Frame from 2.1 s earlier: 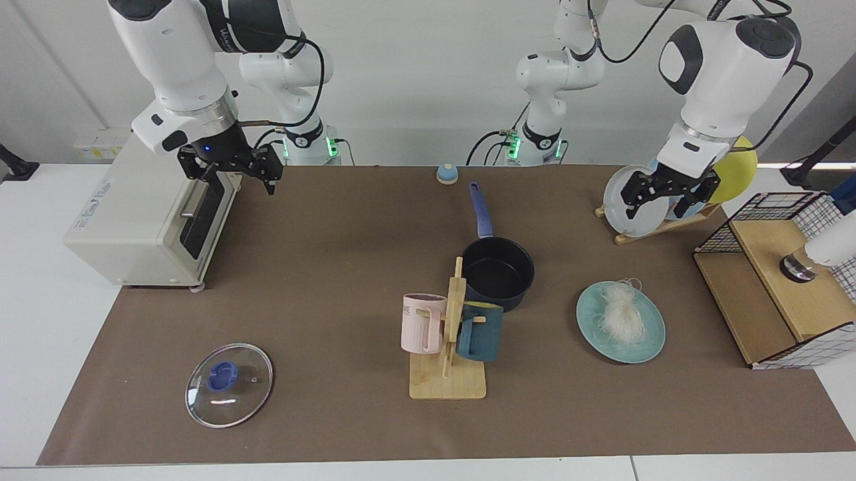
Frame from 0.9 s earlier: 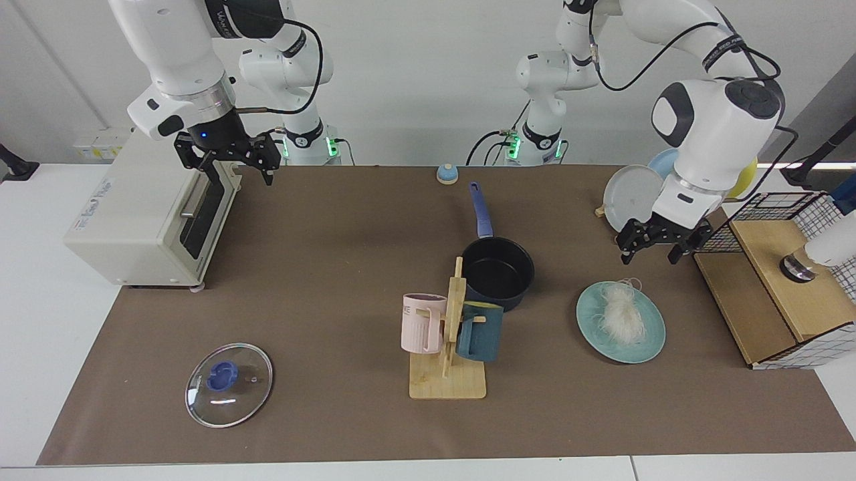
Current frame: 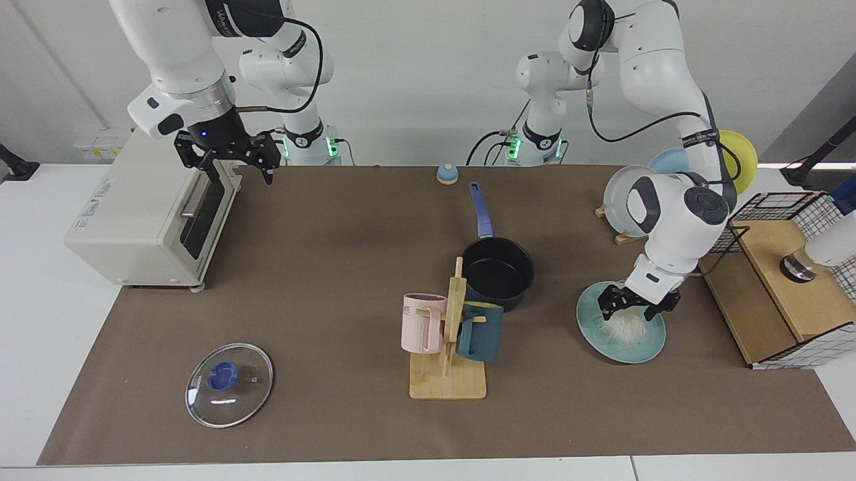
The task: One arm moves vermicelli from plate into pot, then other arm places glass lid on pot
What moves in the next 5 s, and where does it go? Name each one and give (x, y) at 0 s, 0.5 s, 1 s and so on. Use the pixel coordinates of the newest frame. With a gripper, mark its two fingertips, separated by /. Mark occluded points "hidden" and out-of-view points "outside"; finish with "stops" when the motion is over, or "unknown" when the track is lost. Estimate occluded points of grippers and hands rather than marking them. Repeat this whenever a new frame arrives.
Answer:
white vermicelli bundle: (621, 313) (621, 314) (622, 315) (625, 302) (600, 272) (528, 251) (503, 256) (495, 269) stops
robot's left gripper: (607, 317)/(645, 317) (596, 312)/(632, 312) (607, 314)/(624, 315) (616, 311)/(632, 313) (595, 257)/(613, 260) (516, 241)/(533, 242) (492, 249)/(508, 250) (484, 268)/(499, 269) (490, 258)/(527, 257) (579, 252)/(620, 252) (627, 223)/(671, 222)
robot's right gripper: (219, 181)/(268, 181) (221, 181)/(270, 181) (220, 171)/(270, 171) (219, 169)/(269, 169) (219, 171)/(268, 171) (210, 230)/(260, 232) (211, 299)/(258, 302) (185, 361)/(231, 363) (187, 368)/(232, 369) (210, 381)/(254, 380) (201, 380)/(244, 380)

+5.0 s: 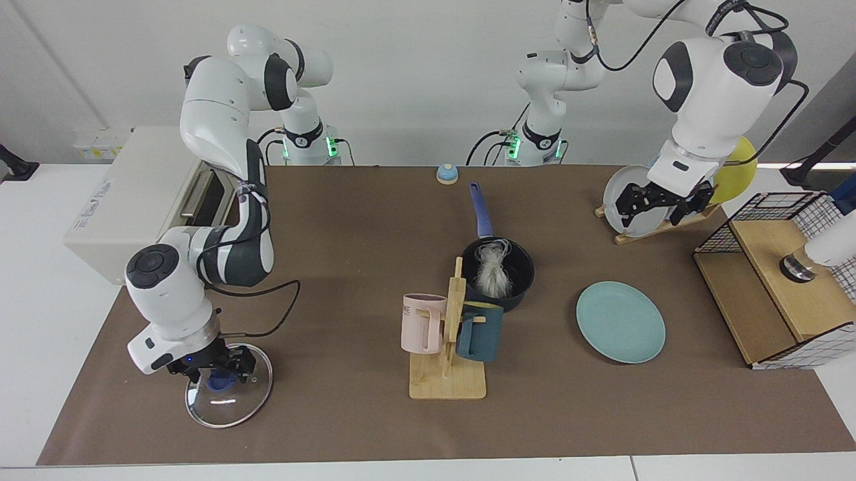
glass lid with blue knob: (229, 385) (229, 385) (223, 385) (212, 290) (275, 225) (403, 198) (467, 227) (508, 251) (504, 260) (501, 267) (500, 269)
robot's left gripper: (627, 224)/(671, 222) (620, 214)/(666, 215) (636, 205)/(681, 207) (628, 202)/(673, 205) stops
robot's right gripper: (201, 380)/(244, 380) (212, 381)/(240, 381) (208, 378)/(236, 378) (187, 284)/(220, 283) (259, 213)/(291, 215) (390, 180)/(420, 181) (459, 222)/(486, 220) (498, 244)/(523, 240) (491, 253)/(515, 248) (493, 257)/(517, 252) (491, 262)/(514, 256)

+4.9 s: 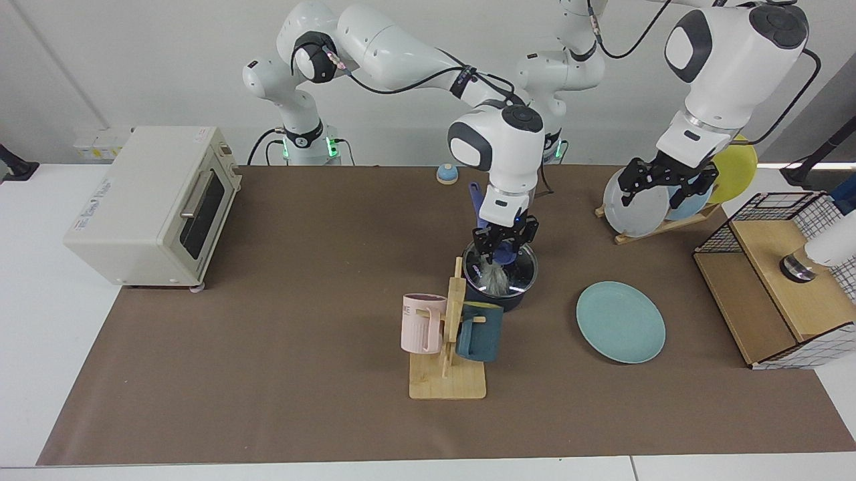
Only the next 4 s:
robot's right gripper: (491, 262)/(514, 256) (489, 264)/(511, 259) (489, 264)/(511, 259) (482, 257)/(518, 248) (348, 211)/(399, 215) (233, 212)/(283, 217) (205, 214)/(251, 219) (199, 212)/(243, 214) (197, 214)/(242, 216)

